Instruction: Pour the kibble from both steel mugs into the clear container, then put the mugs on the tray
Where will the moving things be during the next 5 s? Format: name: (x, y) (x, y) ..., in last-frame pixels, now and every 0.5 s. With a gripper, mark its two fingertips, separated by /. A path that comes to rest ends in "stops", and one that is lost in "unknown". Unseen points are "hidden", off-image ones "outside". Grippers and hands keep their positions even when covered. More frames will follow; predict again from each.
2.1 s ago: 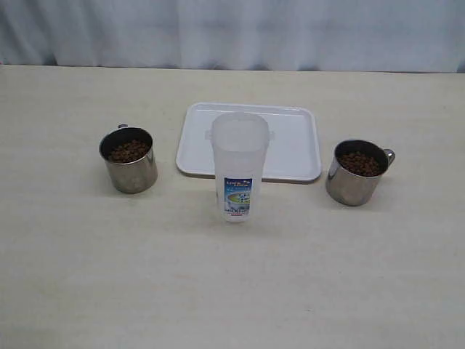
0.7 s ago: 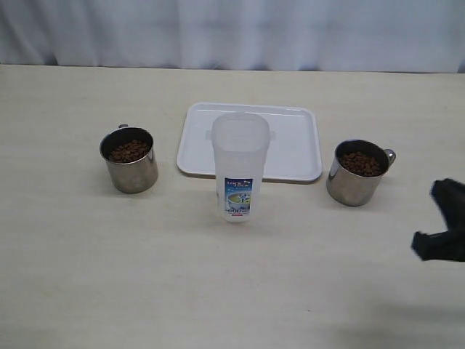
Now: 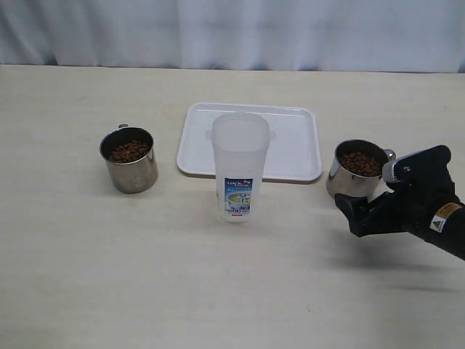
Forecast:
steel mug: (357, 172) (351, 169) (346, 172) (342, 174) (347, 172) (428, 131) (409, 155) (390, 145) (357, 89) (311, 57) (290, 63)
robot's right gripper: (344, 196)/(381, 180) (332, 182)/(367, 165) (328, 180)/(363, 164) (322, 185)/(350, 167) (332, 182)/(363, 164) (404, 135)/(451, 125) (380, 163)/(427, 145) (375, 179)/(420, 158) (333, 100)/(374, 68) (288, 83)/(317, 39) (280, 95)/(297, 48)

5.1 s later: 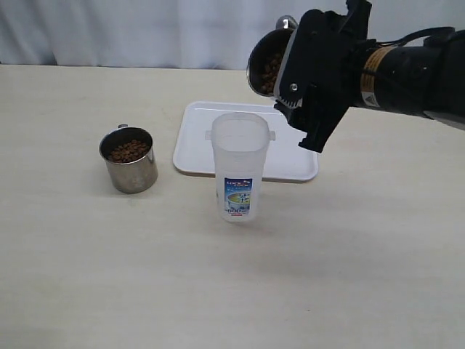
steel mug: (286, 64) (281, 71) (273, 79) (268, 81) (264, 83) (261, 84) (259, 79) (257, 76) (253, 80) (252, 76) (250, 75)
robot's right gripper: (281, 96)/(296, 48) (284, 102)/(298, 53) (275, 107)/(280, 54) (274, 108)/(272, 56) (271, 107)/(263, 58) (272, 105)/(259, 58) (271, 92)/(254, 47) (272, 91)/(251, 47) (269, 96)/(245, 57) (267, 86)/(242, 48) (269, 85)/(241, 49)

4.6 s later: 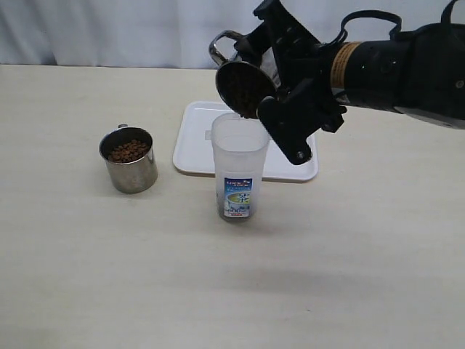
steel mug: (251, 75) (250, 75) (249, 76) (248, 76) (248, 76) (247, 71) (245, 73) (246, 81) (245, 84) (293, 65) (346, 78)
robot's right gripper: (268, 86)/(242, 48) (269, 85)/(241, 49) (266, 82)/(236, 49) (266, 81)/(235, 49) (266, 80)/(234, 50) (262, 66)/(227, 41) (261, 72)/(224, 53) (267, 77)/(228, 62) (267, 86)/(225, 71) (275, 42)/outside (355, 99)/(385, 82)

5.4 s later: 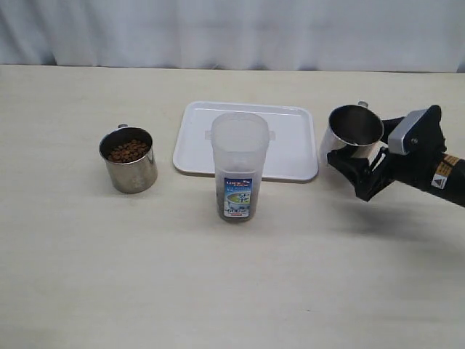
steel mug: (352, 137) (349, 154) (349, 158) stops
robot's right gripper: (332, 152)/(355, 129) (329, 166)/(354, 141) (339, 149)/(368, 122) (418, 84)/(425, 82) outside outside outside outside outside outside outside

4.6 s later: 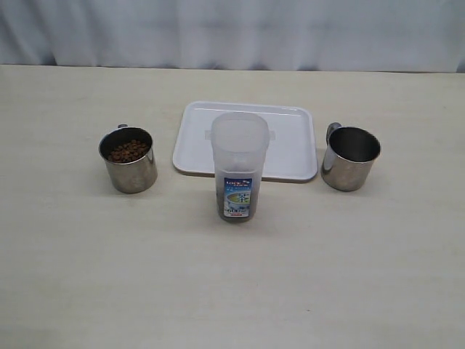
steel mug: (129, 159) (129, 159) (129, 159) (129, 159) (131, 158) (135, 155) (113, 138) (97, 122) (102, 84) (135, 78) (178, 79)
robot's left gripper: outside outside outside (70, 188)/(98, 208) (112, 162)/(141, 189) (138, 142)/(163, 166) (133, 143)/(154, 165) (84, 113)/(115, 138) (100, 71)/(132, 109) (114, 59)/(145, 102) (176, 59)/(198, 104)

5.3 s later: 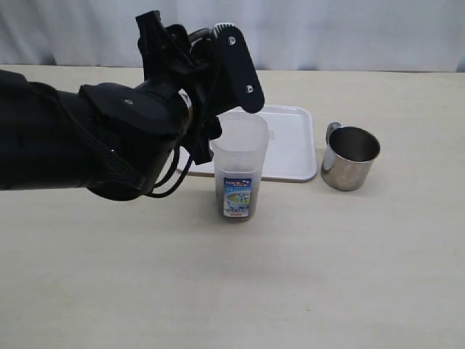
steel mug: (204, 79) (209, 79) (214, 79) (217, 79) (213, 77) (213, 81) (213, 85) (215, 84) (216, 83) (217, 80) (222, 71)
robot's left gripper: (186, 56)/(205, 102) (193, 49)/(205, 97) (207, 43)/(212, 93) (212, 45)/(214, 95) (211, 45)/(209, 94) (218, 53)/(208, 99) (223, 63)/(207, 105) (225, 55)/(208, 98) (226, 54)/(204, 95) (228, 52)/(205, 91) (238, 42)/(211, 81)

